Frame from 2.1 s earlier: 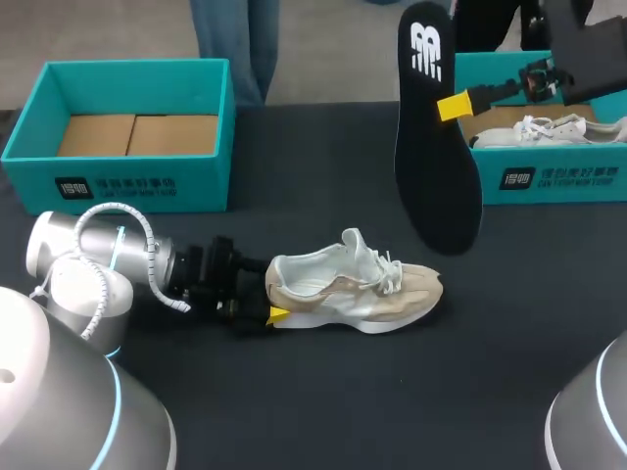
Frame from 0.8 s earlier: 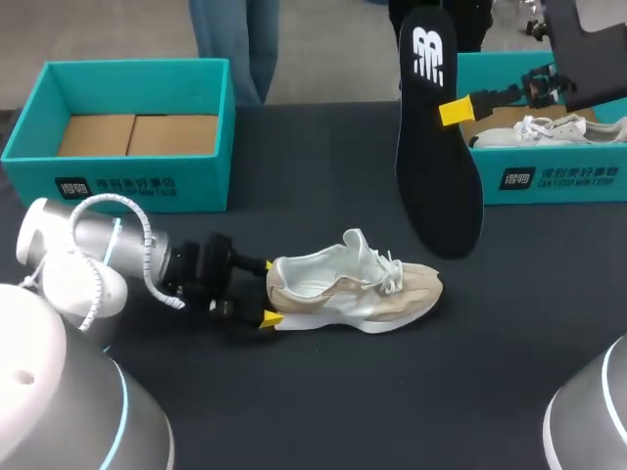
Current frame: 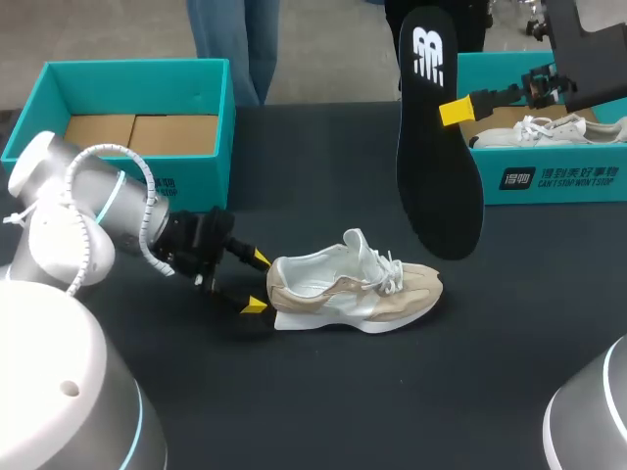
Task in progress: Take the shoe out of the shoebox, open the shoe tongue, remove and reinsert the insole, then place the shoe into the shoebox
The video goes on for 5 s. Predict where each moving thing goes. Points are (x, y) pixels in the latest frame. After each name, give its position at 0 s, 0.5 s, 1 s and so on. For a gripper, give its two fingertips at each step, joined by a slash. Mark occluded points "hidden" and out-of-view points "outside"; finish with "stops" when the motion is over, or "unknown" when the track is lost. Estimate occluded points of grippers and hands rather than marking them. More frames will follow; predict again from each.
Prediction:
robot's left gripper: (266, 272)/(263, 308) (263, 266)/(262, 303) (269, 261)/(267, 298) (275, 253)/(274, 293) (274, 249)/(274, 289) (275, 249)/(275, 289) (278, 241)/(277, 281) (298, 227)/(293, 266) (321, 237)/(319, 267) (327, 252)/(327, 272) (329, 267)/(329, 269)

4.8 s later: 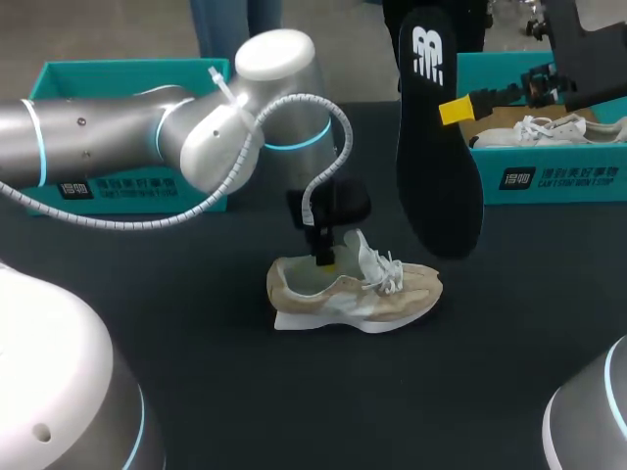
beige and white sneaker: (353, 288) (349, 287) (343, 287) (332, 286) (320, 282) (308, 272) (315, 266) (326, 267) (330, 274) stops
robot's left gripper: (329, 260)/(329, 271) (325, 264)/(325, 267) (321, 266)/(321, 269) (317, 255)/(315, 256) (312, 249)/(310, 250) (318, 245)/(315, 245) (325, 240)/(322, 240) (340, 242)/(337, 241) (347, 254)/(345, 253) (372, 244)/(339, 241) (376, 207)/(327, 216)

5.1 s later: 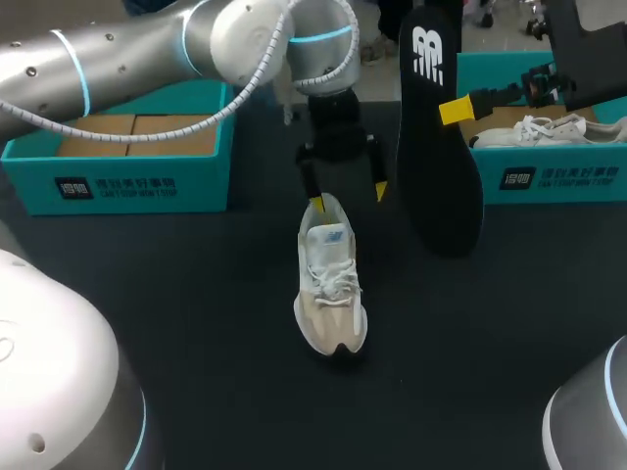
black and blue insole: (436, 137) (436, 135) (435, 112) (433, 88) (429, 68) (423, 72) (416, 65) (414, 61) (413, 65) (397, 87) (379, 106)
robot's left gripper: (375, 202)/(326, 213) (365, 182)/(317, 202) (368, 172)/(324, 198) (363, 148)/(325, 182) (352, 115)/(325, 155) (339, 99)/(323, 140) (335, 80)/(325, 123) (338, 78)/(326, 122) (332, 67)/(325, 112) (335, 76)/(337, 118) (355, 83)/(360, 124)
robot's right gripper: (442, 116)/(442, 116) (442, 116)/(442, 116) (445, 105)/(445, 105) (446, 64)/(446, 65) (440, 36)/(441, 37) (434, 52)/(434, 53) (428, 44)/(428, 45) (425, 37)/(425, 38) (425, 37)/(425, 38) (408, 63)/(408, 63) (385, 82)/(385, 83)

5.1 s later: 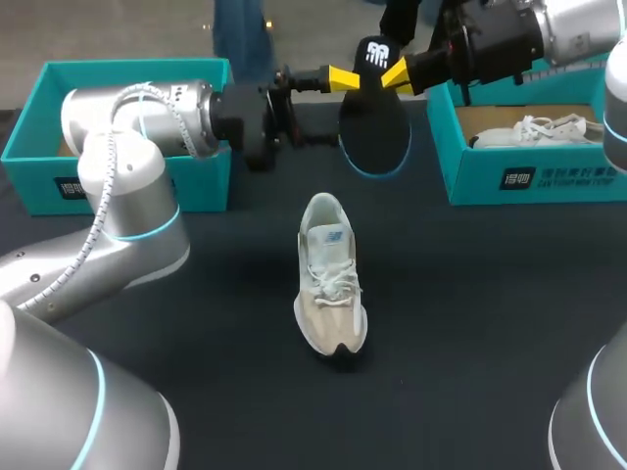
black and blue insole: (375, 110) (373, 108) (375, 111) (366, 109) (358, 107) (349, 101) (340, 103) (340, 101) (342, 110) (343, 118) (344, 129)
robot's left gripper: (357, 85)/(362, 127) (361, 102)/(364, 126) (364, 117)/(365, 120) (360, 115)/(361, 118) (350, 119)/(350, 122) (341, 108)/(341, 111) (331, 105)/(332, 109) (330, 102)/(330, 106) (331, 107)/(331, 110) (330, 105)/(331, 106) (331, 110)/(331, 109)
robot's right gripper: (383, 85)/(383, 86) (379, 84)/(380, 85) (382, 86)/(382, 87) (394, 72)/(402, 103) (445, 81)/(451, 126) stops

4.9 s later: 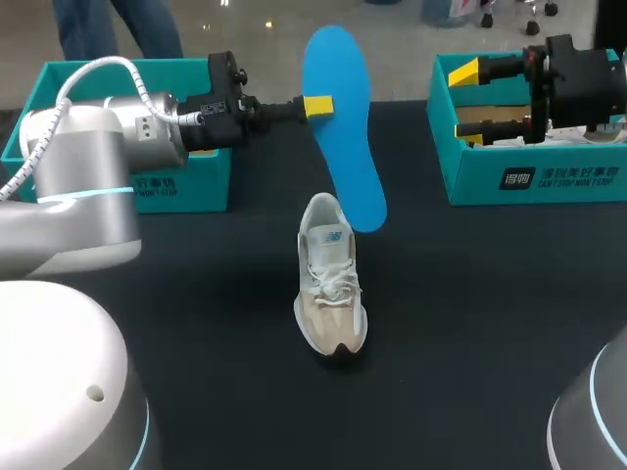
black and blue insole: (344, 125) (347, 143) (351, 139) (355, 139) (359, 142) stops
robot's left gripper: (330, 106)/(330, 105) (335, 119)/(334, 118) (339, 114)/(339, 111) (342, 112)/(341, 109) (342, 116)/(342, 113) stops
robot's right gripper: (448, 84)/(454, 129) (446, 83)/(454, 124) (426, 59)/(456, 88) (403, 65)/(451, 82) (364, 81)/(422, 88) (329, 86)/(395, 87) (324, 92)/(393, 88) (319, 94)/(389, 89) (319, 95)/(389, 90) (324, 75)/(394, 81) (368, 74)/(430, 86)

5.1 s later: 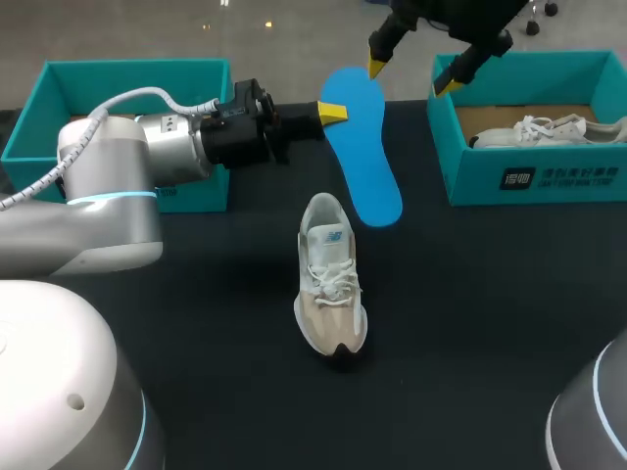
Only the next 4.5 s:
black and blue insole: (361, 145) (361, 145) (361, 145) (361, 145) (361, 145) (361, 145) (361, 146) (361, 146) (344, 128) (331, 114)
robot's left gripper: (346, 118)/(345, 115) (346, 118)/(345, 115) (346, 118)/(345, 115) (346, 118)/(345, 115) (346, 118)/(345, 115) (346, 118)/(345, 115) (346, 118)/(345, 115) (346, 118)/(345, 115) (327, 110)/(326, 108) (324, 96)/(323, 96)
robot's right gripper: (372, 76)/(431, 91) (380, 66)/(426, 92) (411, 83)/(443, 115) (420, 93)/(433, 133) (421, 104)/(428, 144) stops

